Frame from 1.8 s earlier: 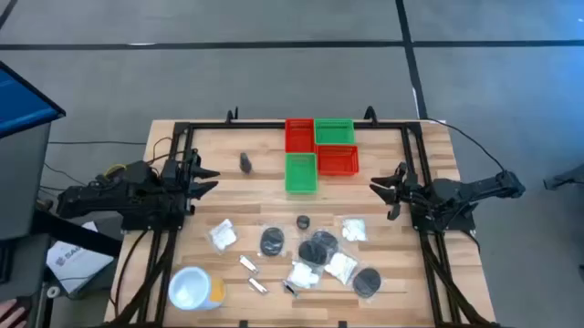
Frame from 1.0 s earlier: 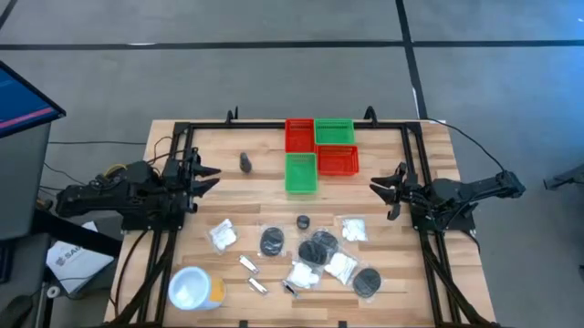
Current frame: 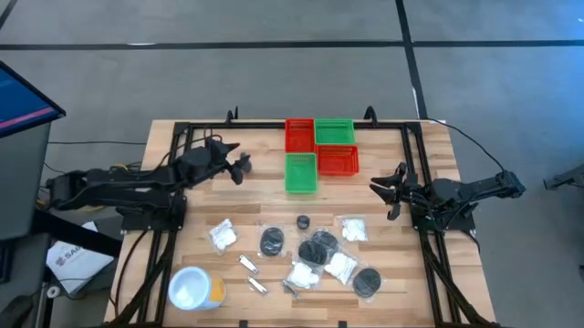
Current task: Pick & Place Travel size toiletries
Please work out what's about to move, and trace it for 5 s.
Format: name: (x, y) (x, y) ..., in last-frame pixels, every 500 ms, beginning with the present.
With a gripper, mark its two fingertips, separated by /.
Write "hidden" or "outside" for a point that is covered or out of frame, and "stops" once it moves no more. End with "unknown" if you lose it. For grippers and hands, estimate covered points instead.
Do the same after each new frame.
dark gray travel bottle: (245, 163) (245, 163) (245, 163) (245, 163) (246, 163) (253, 160) (266, 156) (287, 159) (296, 168) stops
robot's left gripper: (241, 145)/(251, 156) (242, 150)/(253, 160) (244, 155)/(254, 165) (246, 158)/(255, 168) (247, 159)/(254, 166) (252, 156)/(258, 164) (267, 150)/(272, 159) (292, 155)/(295, 165) (302, 164)/(304, 176) stops
robot's right gripper: (369, 184)/(370, 179) (369, 184)/(370, 179) (369, 184)/(370, 179) (369, 184)/(370, 179) (369, 184)/(370, 179) (369, 184)/(370, 179) (370, 182)/(371, 177) (368, 177)/(369, 172) (346, 169)/(348, 163) (315, 174)/(317, 167) (299, 181)/(302, 167)

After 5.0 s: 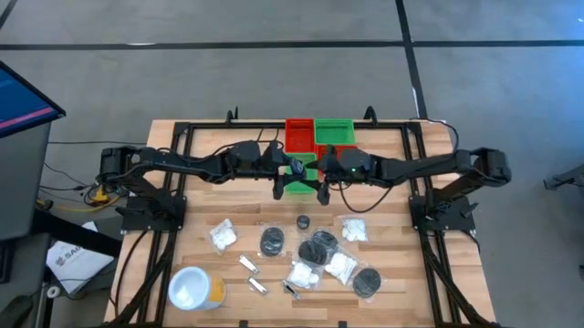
dark gray travel bottle: (297, 169) (297, 169) (298, 169) (299, 169) (302, 167) (315, 158) (328, 149) (334, 151) (335, 154) (336, 157) (336, 159)
robot's left gripper: (302, 165)/(304, 176) (302, 165)/(304, 176) (302, 165)/(304, 176) (302, 163)/(304, 175) (293, 156)/(297, 168) (286, 155)/(289, 168) stops
robot's right gripper: (299, 181)/(302, 167) (291, 182)/(294, 168) (291, 180)/(293, 169) (292, 183)/(294, 172) (297, 179)/(299, 169) (315, 170)/(318, 160) (330, 161)/(335, 153) (338, 164)/(342, 156) (338, 165)/(342, 157) (335, 167)/(342, 156) (333, 163)/(338, 154)

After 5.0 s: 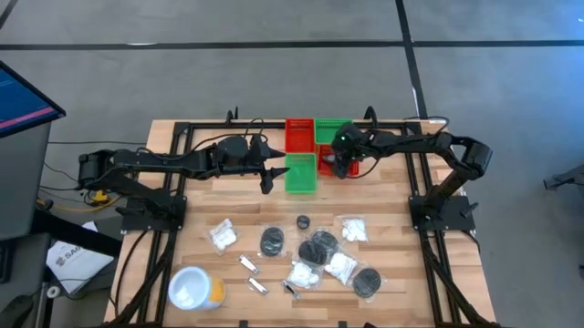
dark gray travel bottle: (303, 222) (303, 222) (303, 222) (303, 222) (303, 222) (303, 222) (302, 223) (304, 220) (313, 211) (321, 192) (328, 172)
robot's right gripper: (333, 163)/(338, 154) (326, 170)/(328, 163) (316, 198)/(316, 187) (313, 215)/(313, 203) (305, 221)/(306, 209) (300, 226)/(301, 214) (299, 225)/(299, 218) (298, 224)/(299, 219) (308, 212)/(308, 207) (322, 185)/(324, 180) (326, 167)/(329, 162)

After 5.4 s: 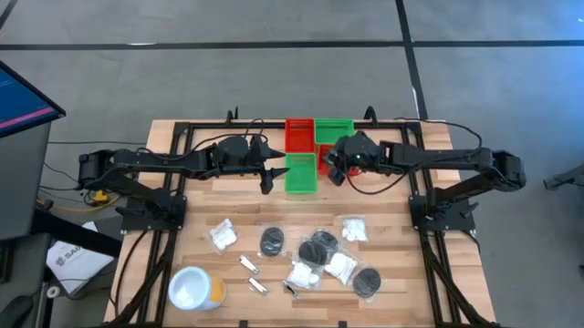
robot's right gripper: (329, 155)/(332, 151) (323, 153)/(326, 149) (323, 153)/(326, 149) (325, 155)/(328, 152) (323, 156)/(326, 152) (322, 157)/(327, 151) (320, 162)/(324, 156) (330, 196)/(332, 189) (335, 211)/(337, 204) (339, 218)/(340, 211) (341, 222)/(342, 215)

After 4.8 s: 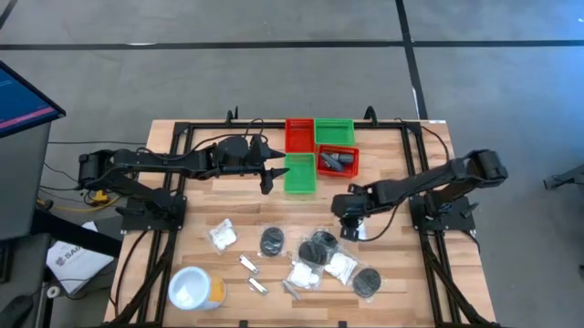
clear packet of white cotton: (353, 229) (353, 229) (353, 229) (352, 229) (350, 227) (343, 220) (332, 210) (325, 196) (319, 182) (319, 175) (319, 171)
robot's left gripper: (285, 156)/(289, 169) (285, 156)/(289, 169) (285, 156)/(289, 169) (285, 156)/(289, 169) (285, 156)/(289, 169) (285, 156)/(289, 169) (289, 158)/(292, 171) (290, 158)/(293, 170) (300, 168)/(303, 180) (305, 171)/(308, 182) (304, 166)/(308, 176)
robot's right gripper: (340, 221)/(342, 214) (342, 224)/(343, 217) (342, 222)/(343, 219) (343, 221)/(343, 221) (339, 220)/(339, 220) (335, 210)/(335, 210) (324, 196)/(324, 196) (319, 181)/(319, 181) (316, 167)/(316, 167) (317, 160)/(317, 160) (318, 156)/(318, 156)

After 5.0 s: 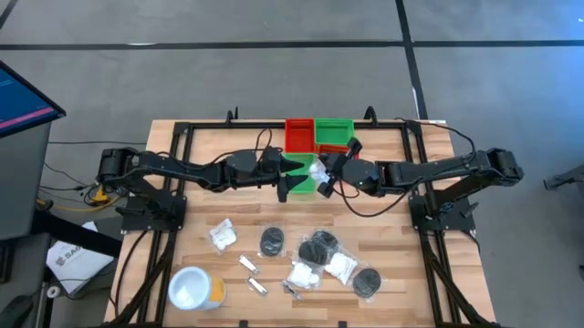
clear packet of white cotton: (319, 171) (318, 169) (318, 169) (318, 169) (318, 169) (318, 169) (316, 169) (310, 165) (304, 161) (298, 157) (296, 158)
robot's left gripper: (304, 166)/(308, 176) (305, 164)/(309, 175) (307, 163)/(311, 173) (312, 164)/(315, 173) (313, 168)/(313, 169) (313, 169)/(313, 169) (312, 168)/(312, 168) (304, 165)/(304, 165) (300, 162)/(300, 162) (296, 158)/(296, 158) (294, 159)/(294, 159)
robot's right gripper: (318, 156)/(318, 156) (317, 154)/(317, 154) (317, 153)/(317, 153) (317, 153)/(317, 153) (317, 153)/(317, 153) (319, 151)/(320, 150) (318, 152)/(326, 143) (319, 151)/(329, 141) (320, 152)/(328, 143) stops

